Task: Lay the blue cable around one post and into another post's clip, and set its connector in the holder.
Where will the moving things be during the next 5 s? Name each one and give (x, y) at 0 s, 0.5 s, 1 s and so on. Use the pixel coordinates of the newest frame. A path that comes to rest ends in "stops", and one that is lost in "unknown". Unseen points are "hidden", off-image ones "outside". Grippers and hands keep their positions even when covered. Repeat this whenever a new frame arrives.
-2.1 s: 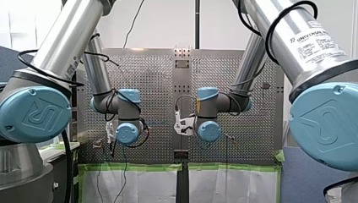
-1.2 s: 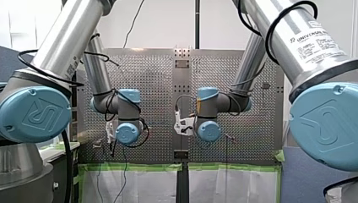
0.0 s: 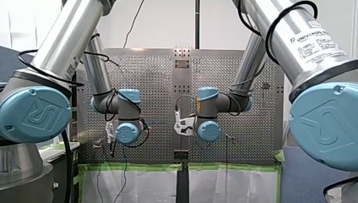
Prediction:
blue cable with connector: (126, 156) (126, 156) (126, 157) (126, 159) (125, 162) (124, 164) (124, 159) (122, 150) (120, 139) (116, 124) (112, 116)
robot's left gripper: (141, 124) (141, 124) (140, 126) (139, 131) (139, 131) (139, 131) (137, 124) (135, 110) (130, 94) (120, 78) (112, 60)
robot's right gripper: (194, 120) (194, 120) (194, 120) (194, 120) (189, 132) (188, 153) (190, 142) (185, 120) (176, 90) (172, 56) (165, 57)

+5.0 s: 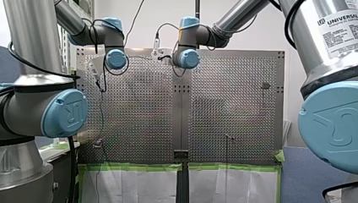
blue cable with connector: (112, 116) (110, 111) (107, 106) (105, 105) (105, 107) (107, 110) (109, 113) (111, 116) (113, 118) (114, 120) (116, 121)
robot's left gripper: (112, 60) (106, 47) (100, 46) (91, 48) (89, 53) (94, 61) (99, 67) (103, 70) (104, 73) (106, 75) (107, 75)
robot's right gripper: (165, 57) (160, 52) (158, 47) (157, 51) (157, 56) (161, 60) (165, 64) (169, 73) (171, 85) (176, 94) (184, 102)

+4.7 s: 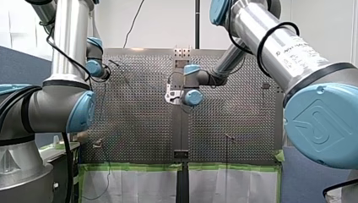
blue cable with connector: (115, 121) (117, 121) (120, 122) (122, 122) (129, 123) (133, 123) (137, 123) (139, 121) (140, 117) (141, 115) (142, 112)
robot's right gripper: (179, 98) (189, 106) (200, 117) (213, 142) (228, 166) (241, 184) (249, 188) (257, 179) (251, 167) (252, 157) (251, 140)

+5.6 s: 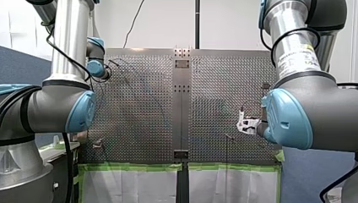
robot's left gripper: (105, 75) (105, 75) (105, 76) (103, 78) (104, 81) (101, 79) (95, 78) (87, 69) (84, 46) (93, 23) (100, 54)
robot's right gripper: (249, 123) (253, 129) (247, 128) stops

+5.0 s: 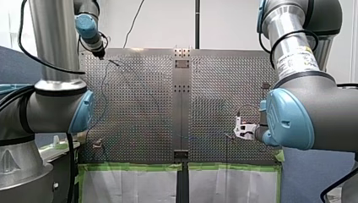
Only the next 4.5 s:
robot's left gripper: (100, 54) (105, 62) (107, 54) (107, 54) (102, 56) (101, 56) (103, 58) (119, 71) (128, 89) (140, 99)
robot's right gripper: (245, 128) (244, 128) (244, 127) (244, 127) (244, 127) (244, 127) (243, 128) (243, 131) (241, 133) (238, 134)

